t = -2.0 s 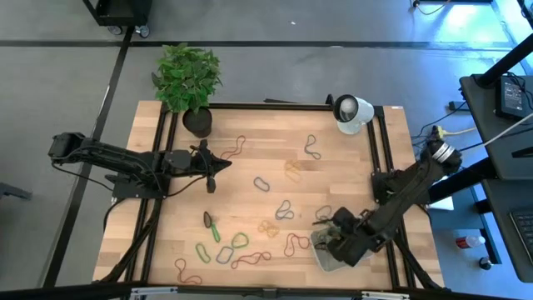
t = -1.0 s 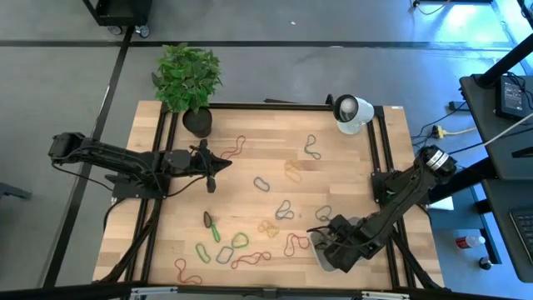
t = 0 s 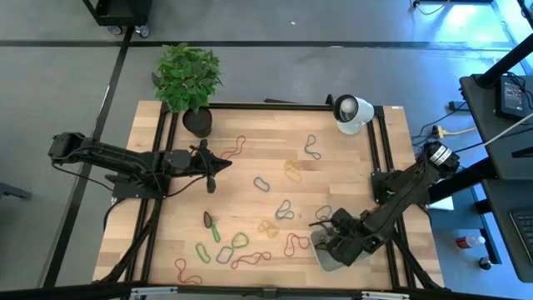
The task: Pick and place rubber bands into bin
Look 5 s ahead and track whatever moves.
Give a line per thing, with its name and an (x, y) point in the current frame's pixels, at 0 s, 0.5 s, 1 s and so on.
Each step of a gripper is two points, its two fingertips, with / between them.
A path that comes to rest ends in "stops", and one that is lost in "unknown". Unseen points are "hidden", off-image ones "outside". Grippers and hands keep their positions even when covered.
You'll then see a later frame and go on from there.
robot's right gripper: (342, 239)/(347, 235) (318, 201)/(321, 197) (284, 165)/(286, 160) (286, 169)/(289, 165) (294, 168)/(294, 168) (306, 177)/(306, 177) (331, 206)/(331, 206) (349, 233)/(349, 233) (343, 241)/(343, 241) (340, 245)/(341, 244) (342, 249)/(349, 241)

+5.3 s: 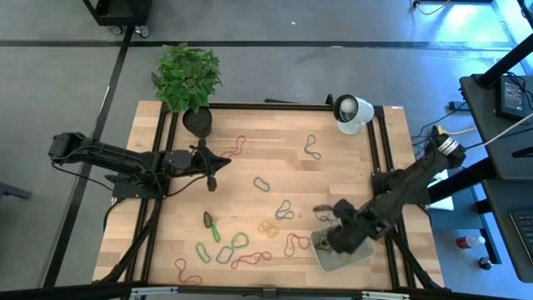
red rubber band: (234, 148) (234, 148) (234, 148) (234, 148) (234, 148) (234, 148) hidden hidden hidden hidden (272, 165)
robot's left gripper: (232, 161)/(232, 161) (232, 160)/(232, 161) (231, 161)/(231, 161) (231, 161)/(231, 162) (227, 148)/(230, 152) (231, 143)/(235, 148) (234, 149)/(237, 153) (237, 158)/(237, 158) (258, 162)/(258, 162) (271, 163)/(271, 163) (273, 168)/(273, 168)
robot's right gripper: (340, 236)/(348, 229) (320, 199)/(326, 193) (307, 182)/(312, 176) (308, 179)/(308, 179) (310, 173)/(310, 172) (311, 174)/(312, 173) (311, 174)/(312, 173) (311, 174)/(312, 173) (311, 173)/(311, 172) (297, 173)/(297, 170) (273, 178)/(273, 166)

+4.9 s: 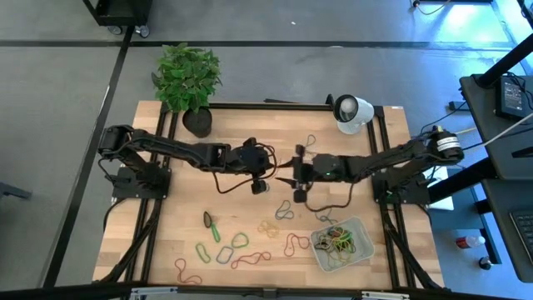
red rubber band: (272, 163) (274, 171) (273, 178) (279, 184) (282, 185) (294, 188) (316, 199) (332, 230) hidden hidden hidden
robot's left gripper: (274, 166)/(274, 166) (272, 172)/(272, 172) (269, 164)/(269, 164) (271, 171)/(271, 172) (271, 155)/(273, 160) (267, 162)/(270, 170) (262, 175)/(263, 183) (244, 167)/(245, 175) (240, 164)/(241, 172) (240, 166)/(241, 173) (237, 166)/(238, 178)
robot's right gripper: (276, 178)/(276, 168) (271, 176)/(271, 168) (274, 176)/(274, 176) (280, 178)/(280, 178) (281, 178)/(281, 178) (295, 176)/(295, 176) (319, 198)/(319, 198) (346, 238)/(346, 238) (340, 243)/(341, 243) (335, 248)/(343, 242) (338, 245)/(348, 237)

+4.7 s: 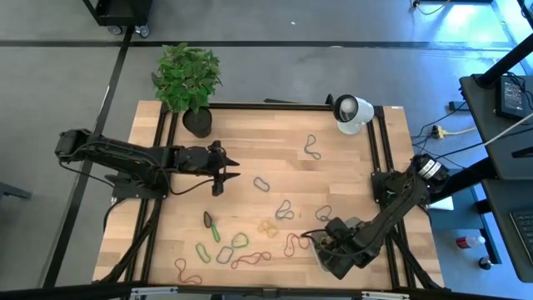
robot's left gripper: (240, 165)/(240, 174) (237, 167)/(238, 179) (235, 162)/(238, 175) (213, 173)/(221, 183) (197, 204)/(209, 211) (192, 216)/(205, 219) (197, 219)/(210, 222) (197, 218)/(206, 221) (206, 216)/(206, 216) (219, 202)/(219, 202) (280, 201)/(280, 201)
robot's right gripper: (335, 249)/(345, 242) (337, 232)/(345, 224) (313, 196)/(316, 189) (304, 185)/(306, 180) (308, 196)/(309, 190) (311, 207)/(311, 201) (313, 207)/(313, 201) (320, 206)/(320, 200) (330, 201)/(330, 194) stops

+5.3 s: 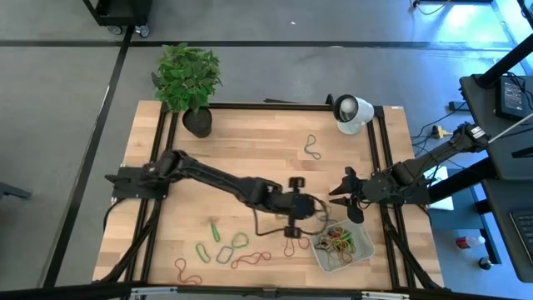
black rubber band: (322, 211) hidden hidden hidden (330, 232) (330, 232) (330, 232) (330, 232) (330, 232) (330, 232) hidden
green rubber band: (215, 232) (215, 232) (215, 232) (215, 232) (215, 232) (215, 232) hidden hidden hidden (308, 229) (323, 238)
robot's left gripper: (311, 210)/(311, 210) (335, 229)/(335, 230) (333, 226)/(333, 232) (324, 222)/(324, 230) (294, 203)/(294, 210) (245, 203)/(248, 209) (215, 222)/(221, 225) (210, 224)/(214, 226) (234, 227)/(234, 227) (284, 225)/(284, 225) (329, 233)/(329, 234)

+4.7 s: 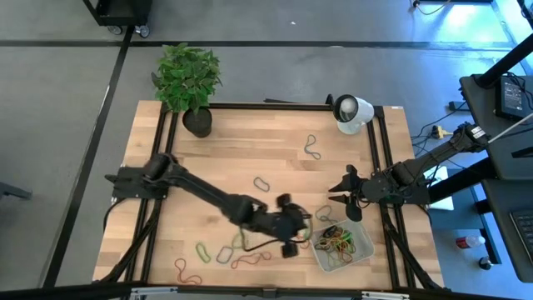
green rubber band: (308, 229) (332, 243) (328, 245) (325, 248) stops
robot's left gripper: (307, 226)/(307, 226) (329, 242)/(329, 242) (324, 232)/(324, 241) (288, 206)/(288, 211) (251, 199)/(251, 199) (230, 183)/(230, 183) (227, 166)/(228, 170) (223, 152)/(224, 155) (218, 149)/(219, 152) stops
robot's right gripper: (329, 199)/(329, 192) (329, 199)/(329, 192) (329, 199)/(329, 192) (327, 199)/(328, 193) (327, 198)/(327, 192) (316, 189)/(319, 182) (315, 204)/(321, 194) (322, 213)/(330, 208) (325, 211)/(332, 206) (327, 208)/(328, 208) (317, 194)/(317, 194)

